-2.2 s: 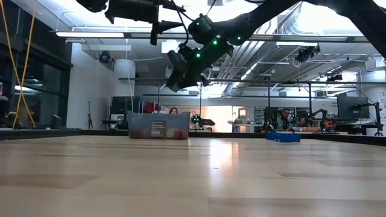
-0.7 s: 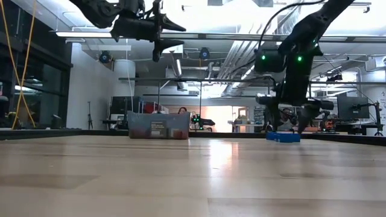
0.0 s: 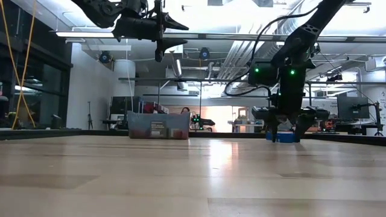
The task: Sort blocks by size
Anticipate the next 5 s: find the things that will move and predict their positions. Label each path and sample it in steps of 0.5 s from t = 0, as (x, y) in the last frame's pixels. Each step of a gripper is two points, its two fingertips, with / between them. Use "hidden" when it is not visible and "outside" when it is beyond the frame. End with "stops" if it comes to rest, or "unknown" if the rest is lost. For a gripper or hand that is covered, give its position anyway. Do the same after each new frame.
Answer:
small blue block: (285, 138) (271, 131) (194, 90) hidden hidden hidden hidden hidden hidden hidden hidden
large blue block: (288, 137) (288, 137) (288, 137) (288, 137) (288, 137) (288, 137) (288, 137) (288, 137) (288, 137) (285, 137) (276, 138)
robot's left gripper: (188, 42)/(189, 30) (188, 19)/(186, 6) outside outside outside (198, 33)/(198, 21) (210, 57)/(212, 45) (212, 55)/(213, 43) (211, 59)/(213, 47) (212, 55)/(213, 42) (212, 55)/(213, 42)
robot's right gripper: (276, 143)/(296, 143) (264, 135)/(273, 136) (187, 90)/(194, 94) (166, 86)/(181, 96) (205, 91)/(218, 96) (272, 107)/(296, 113) (278, 116)/(289, 119) (285, 122)/(285, 122) (286, 127)/(286, 127) (287, 132)/(287, 132) (278, 138)/(278, 138)

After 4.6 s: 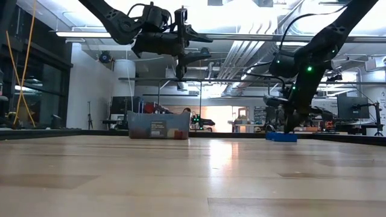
large blue block: (285, 137) (274, 139) (271, 140) (274, 140) (274, 140) (273, 139) (280, 109) hidden hidden hidden hidden
robot's left gripper: (212, 55)/(213, 42) (212, 55)/(213, 42) (212, 56)/(213, 43) (211, 56)/(212, 43) (211, 56)/(212, 44) (210, 57)/(211, 45) (203, 61)/(205, 49) (206, 58)/(206, 46) stops
robot's right gripper: (287, 135)/(287, 135) (276, 139)/(276, 139) (266, 120)/(266, 120) (259, 110)/(259, 112) (281, 135)/(264, 132) (287, 148)/(274, 144) (295, 116)/(290, 116) outside outside (358, 40)/(359, 68) (281, 111)/(302, 113)

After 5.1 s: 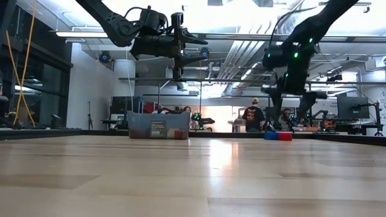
small red block: (285, 136) (285, 136) (286, 136) (255, 106) (191, 92) (180, 127) (178, 134) stops
robot's left gripper: (207, 57)/(208, 45) (207, 57)/(208, 45) (209, 50)/(209, 38) outside outside outside outside outside stops
robot's right gripper: (278, 118)/(298, 120) (278, 138)/(297, 137) (283, 141)/(291, 140) (251, 110)/(258, 113) (186, 89)/(191, 96) (168, 87)/(179, 98) (209, 92)/(220, 98) (276, 112)/(283, 111) (276, 120)/(276, 120) (276, 126)/(276, 126) (276, 129)/(276, 129)

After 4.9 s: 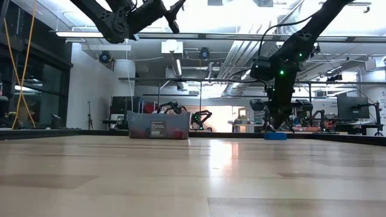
medium blue block: (275, 136) (266, 136) (244, 139) (268, 143) (306, 145) (306, 145) (306, 145) (306, 145) (267, 123) (218, 97) hidden
robot's left gripper: outside outside outside outside outside outside (217, 61)/(222, 46) (191, 85)/(201, 79) (185, 19)/(193, 8) outside outside
robot's right gripper: (276, 128)/(276, 128) (269, 136)/(269, 136) (240, 139)/(240, 139) (276, 147)/(276, 147) (264, 78)/(264, 78) (345, 86)/(336, 102) (336, 117)/(311, 118) (325, 123)/(295, 122) (328, 149)/(297, 147) (253, 125)/(243, 122) (158, 79)/(164, 82)

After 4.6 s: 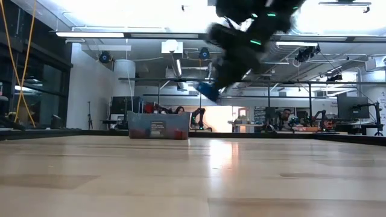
robot's left gripper: outside outside outside (144, 15)/(152, 9) (150, 11)/(158, 9) (148, 13)/(157, 10) (149, 13)/(157, 9) (149, 13)/(157, 9) (150, 12)/(158, 8) (150, 33)/(157, 26) (126, 35)/(126, 27)
robot's right gripper: (215, 102)/(212, 100) (156, 83)/(162, 87) (159, 79)/(174, 88) (225, 49)/(234, 60) (299, 13)/(314, 33) outside/(325, 12) outside/(325, 8) outside/(321, 6) outside/(319, 2) outside outside

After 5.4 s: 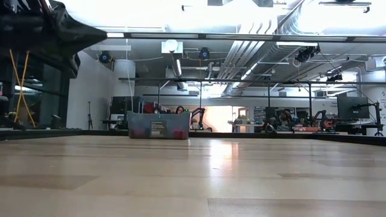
robot's left gripper: (108, 36)/(108, 36) (110, 39)/(110, 39) (109, 52)/(109, 52) (102, 88)/(102, 88) (102, 60)/(102, 60) (102, 54)/(102, 54) stops
robot's right gripper: outside (242, 25)/(242, 26) (278, 41)/(278, 41) (288, 81)/(288, 81) (311, 109)/(311, 109) (315, 77)/(315, 77) (315, 73)/(315, 73) stops

